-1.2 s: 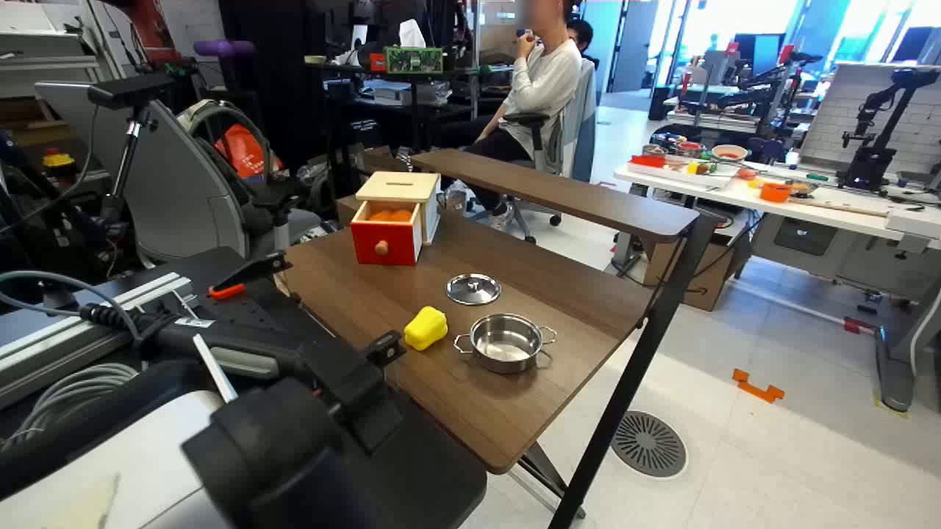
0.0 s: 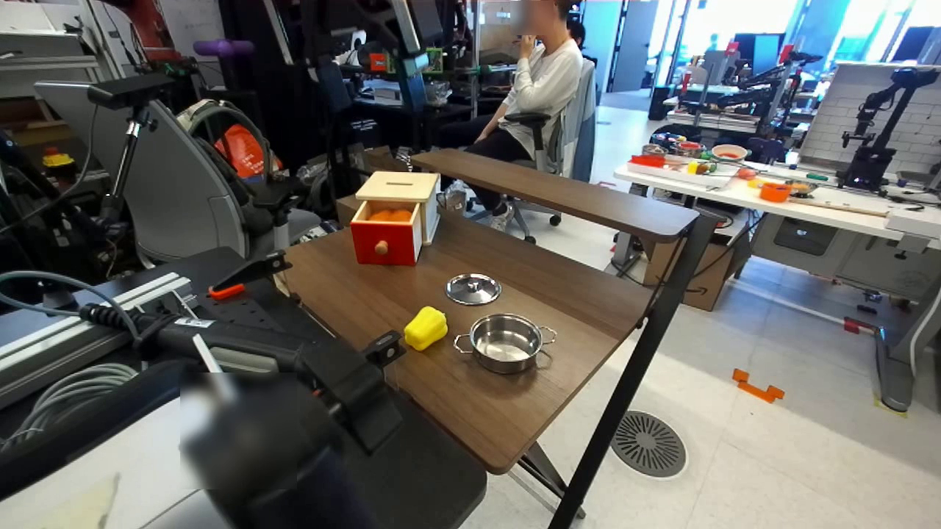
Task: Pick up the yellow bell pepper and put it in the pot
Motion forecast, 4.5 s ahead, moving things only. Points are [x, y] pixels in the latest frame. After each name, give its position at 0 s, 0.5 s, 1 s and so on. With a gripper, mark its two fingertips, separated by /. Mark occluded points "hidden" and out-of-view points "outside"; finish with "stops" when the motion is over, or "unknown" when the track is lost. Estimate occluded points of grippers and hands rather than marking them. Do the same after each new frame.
yellow bell pepper: [425, 328] [425, 328] [425, 328] [425, 328] [436, 321] [450, 313] [476, 311] [493, 318] [494, 331] [501, 339]
black robot gripper: [340, 109]/[416, 107] [349, 215]/[410, 226] [364, 286]/[417, 309] [388, 319]/[435, 344] [412, 316]/[450, 338] [436, 309]/[465, 328] [466, 308]/[493, 327] [484, 314]/[511, 334] [481, 323]/[513, 345] [482, 325]/[523, 350]

